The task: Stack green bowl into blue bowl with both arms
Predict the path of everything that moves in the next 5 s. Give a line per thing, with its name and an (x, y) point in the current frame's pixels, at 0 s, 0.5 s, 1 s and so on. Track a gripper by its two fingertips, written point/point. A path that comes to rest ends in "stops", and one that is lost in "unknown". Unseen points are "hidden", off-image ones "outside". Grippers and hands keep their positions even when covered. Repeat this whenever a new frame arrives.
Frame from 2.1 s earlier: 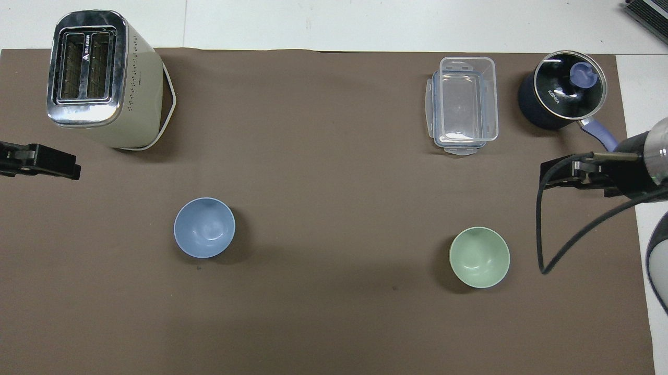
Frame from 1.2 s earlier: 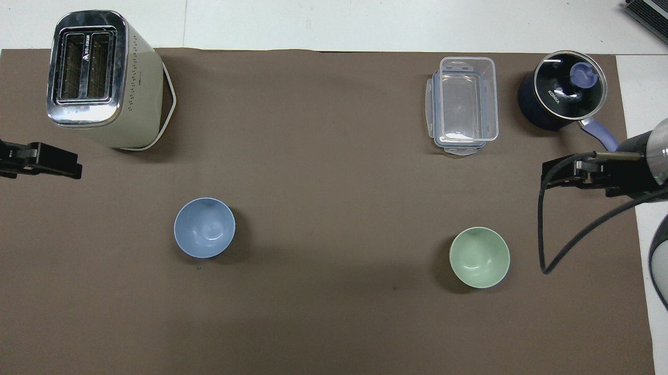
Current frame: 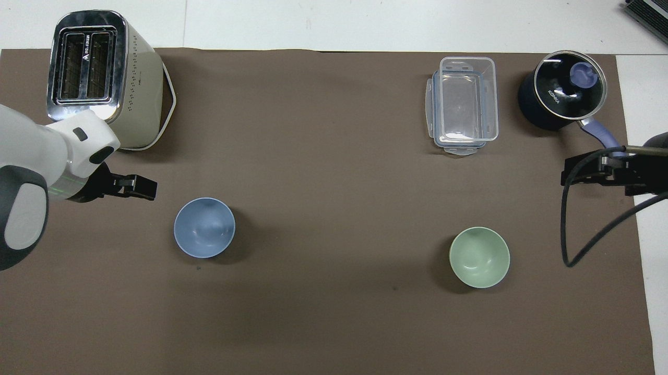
blue bowl: (205, 227) (205, 227) (206, 227) (227, 228) (250, 235) (301, 256) (327, 270) stops
robot's left gripper: (168, 201)/(125, 199) (195, 217)/(157, 216) (207, 227)/(186, 227) (199, 224)/(197, 224) (223, 230)/(221, 230) (290, 257)/(288, 257) (305, 266)/(300, 266) (310, 251)/(274, 252) (268, 205)/(223, 209) (168, 165)/(120, 168) (85, 158)/(34, 159)
robot's right gripper: (627, 188)/(565, 179) (622, 188)/(561, 180) (623, 188)/(561, 180) (623, 188)/(561, 180) (623, 188)/(561, 180) (623, 188)/(561, 180) (623, 188)/(561, 180) (623, 188)/(561, 180) (623, 189)/(561, 181) (615, 196)/(556, 189) (577, 221)/(526, 217)

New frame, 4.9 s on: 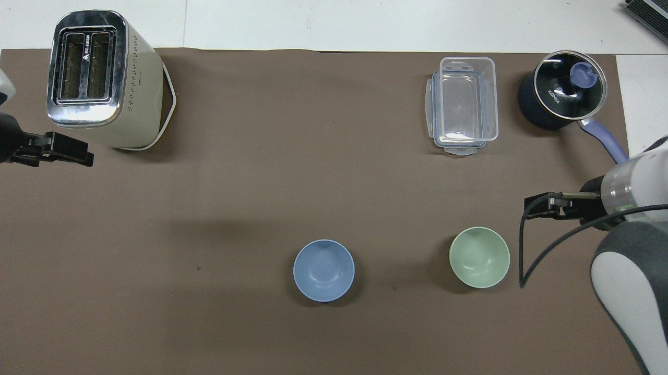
green bowl: (479, 257) (479, 257) (479, 257) (479, 257) (479, 257) (476, 257) (456, 261) (402, 269) (358, 275) (335, 276) (330, 277)
robot's left gripper: (91, 159)/(41, 161) (73, 167)/(18, 166) (66, 197)/(9, 197) stops
robot's right gripper: (582, 217)/(530, 212) (547, 238)/(503, 236) (531, 250)/(491, 248) (528, 254)/(493, 252) (519, 256)/(498, 256) (504, 256)/(501, 256) (492, 259)/(490, 259) (437, 268)/(436, 268) (390, 275)/(389, 275) (367, 275)/(366, 275) (363, 275)/(361, 275)

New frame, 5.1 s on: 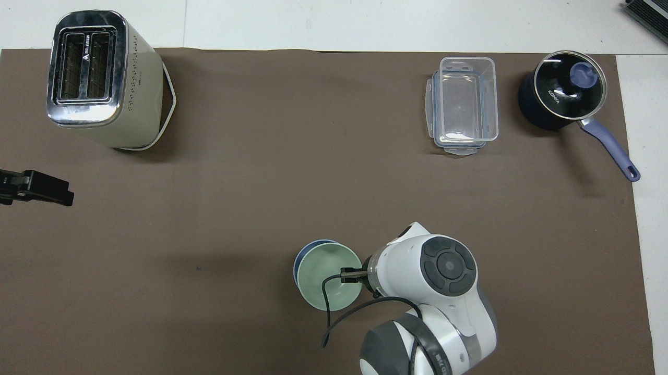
robot's right gripper: (362, 273)/(360, 273) (361, 272)/(359, 272) (357, 276)/(355, 276) (356, 274)/(354, 274) (355, 270)/(353, 270) (354, 269)/(353, 269) (355, 268)/(353, 268) (356, 271)/(354, 271) (365, 269)/(347, 270) (425, 235)/(384, 232) (538, 189)/(491, 183)

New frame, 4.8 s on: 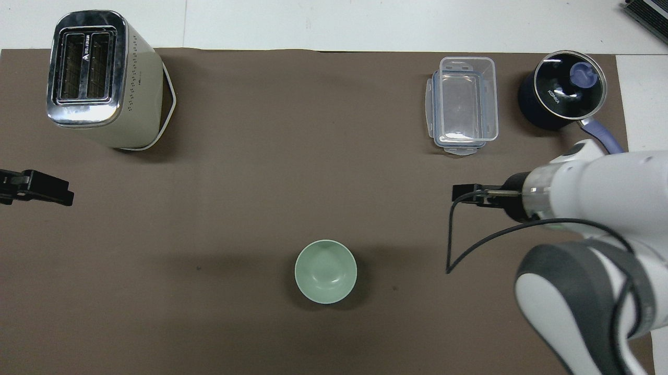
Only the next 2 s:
robot's right gripper: (497, 202)/(453, 197) (596, 177)/(539, 170) (635, 167)/(571, 159) (633, 171)/(569, 163) (628, 178)/(565, 170)

